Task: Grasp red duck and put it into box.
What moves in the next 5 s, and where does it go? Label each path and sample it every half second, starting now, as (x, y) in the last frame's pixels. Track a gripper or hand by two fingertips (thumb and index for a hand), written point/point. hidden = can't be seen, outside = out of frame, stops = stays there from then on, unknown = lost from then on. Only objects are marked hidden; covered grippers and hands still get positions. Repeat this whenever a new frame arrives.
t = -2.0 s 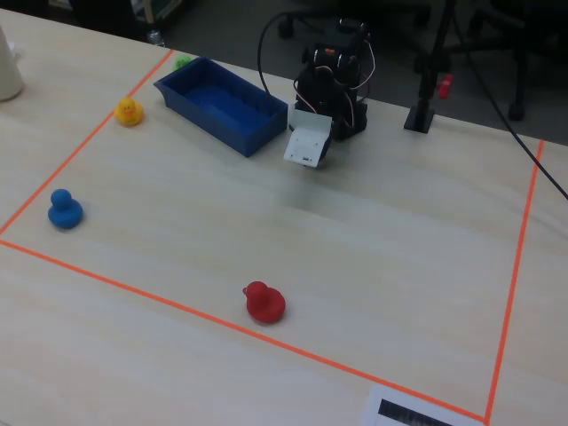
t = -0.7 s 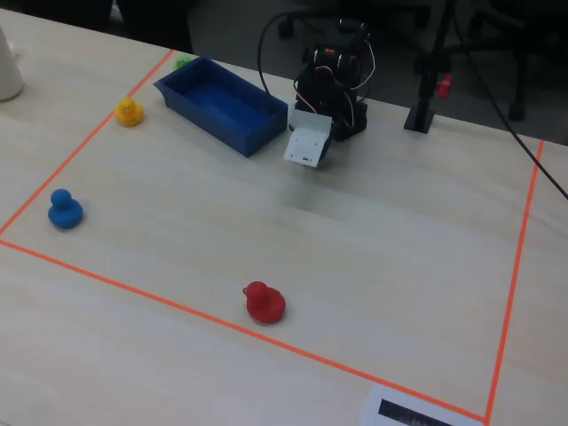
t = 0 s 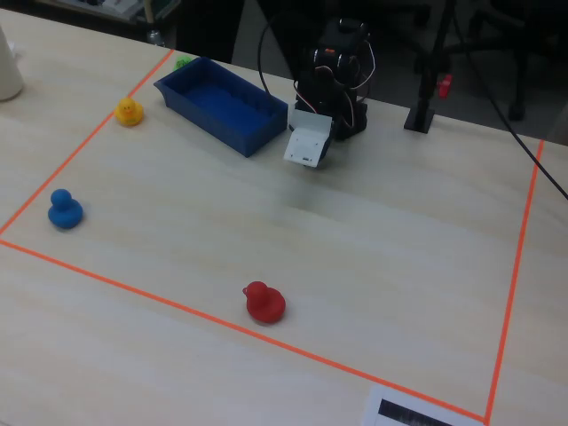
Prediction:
red duck: (264, 303) (264, 303) (264, 303) (264, 303) (264, 303) (264, 303) (264, 303) (267, 304) (271, 304) (265, 304) (239, 283)
gripper: (308, 168)/(308, 168) (308, 168)/(308, 168) (298, 179)/(299, 179) (289, 188)/(305, 190) (280, 228)/(306, 230) (258, 259)/(285, 261) (239, 283)/(266, 288) (238, 294)/(265, 299) (248, 300)/(276, 305) (246, 304)/(268, 309) (234, 297)/(240, 299)

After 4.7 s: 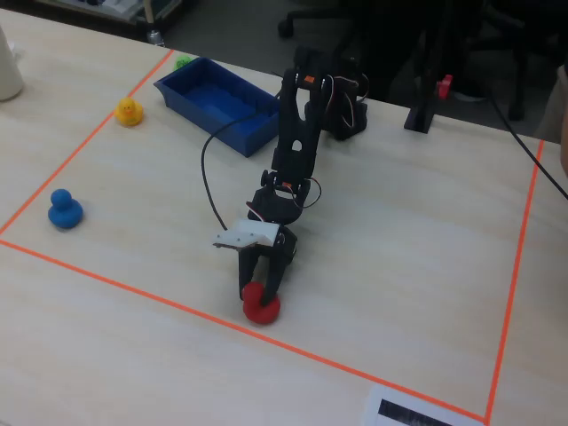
red duck: (260, 304) (225, 269) (224, 189) (222, 109) (221, 66) (214, 84) (215, 103) (207, 100) (205, 101) (208, 106) (209, 107)
human hand: outside outside outside outside outside outside outside outside outside (186, 34)/(198, 53) (200, 74)/(211, 86)
gripper: (243, 304)/(254, 307) (211, 270)/(215, 273) (134, 137)/(135, 139) (192, 53)/(190, 56) (217, 64)/(215, 67) (211, 83)/(210, 86) (211, 79)/(205, 95) (177, 87)/(178, 88) (314, 166)/(314, 166) (311, 168)/(311, 168) (310, 169)/(313, 169)

